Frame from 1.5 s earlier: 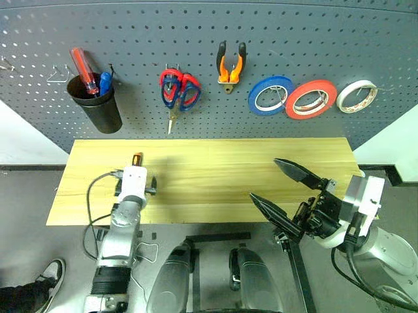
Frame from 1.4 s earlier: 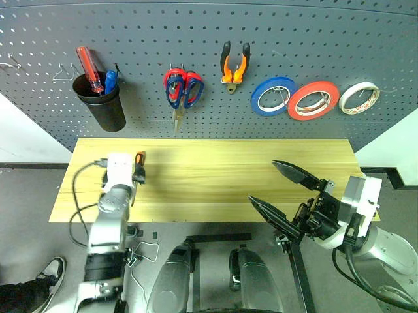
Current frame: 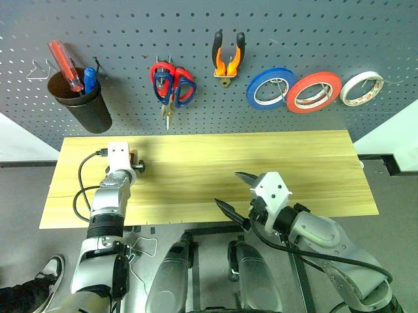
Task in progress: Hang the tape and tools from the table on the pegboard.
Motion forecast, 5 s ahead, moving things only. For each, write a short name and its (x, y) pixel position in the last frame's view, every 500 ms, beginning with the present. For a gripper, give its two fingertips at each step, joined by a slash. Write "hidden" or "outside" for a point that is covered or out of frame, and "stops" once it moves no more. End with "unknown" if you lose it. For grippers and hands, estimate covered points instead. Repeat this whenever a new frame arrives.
orange and black screwdriver: (129, 173) (133, 173) (139, 173) (144, 173) (168, 164) (168, 142) (144, 104) (123, 71) (102, 42) (91, 56) (77, 61)
left gripper: (112, 165)/(141, 161) (120, 166)/(143, 163) (130, 166)/(145, 164) (140, 166)/(148, 166) (167, 156)/(176, 157) (165, 133)/(175, 137) (137, 97)/(152, 100) (115, 63)/(132, 65) (92, 31)/(111, 34) (81, 48)/(100, 50) (57, 46)/(84, 48)
right gripper: (214, 199)/(234, 173) (214, 194)/(235, 167) (214, 190)/(235, 162) (213, 185)/(234, 156) (215, 178)/(236, 149) (217, 177)/(238, 147) (217, 176)/(238, 143) (217, 178)/(236, 144) (216, 181)/(234, 145) (220, 185)/(238, 148) (224, 187)/(240, 152)

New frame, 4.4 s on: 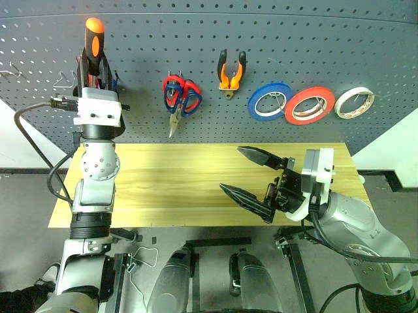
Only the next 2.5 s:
orange and black screwdriver: (94, 56) (78, 56) (74, 82) (85, 96) (96, 111) (99, 123)
left gripper: (84, 48)/(103, 50) (67, 48)/(86, 50) (17, 37)/(77, 41) (79, 87)/(124, 95) (140, 136)/(171, 148) (167, 176)/(187, 189)
right gripper: (219, 184)/(237, 147) (224, 187)/(240, 152) (225, 188)/(241, 153) (246, 192)/(266, 169) (266, 196)/(292, 184) (283, 209)/(312, 203)

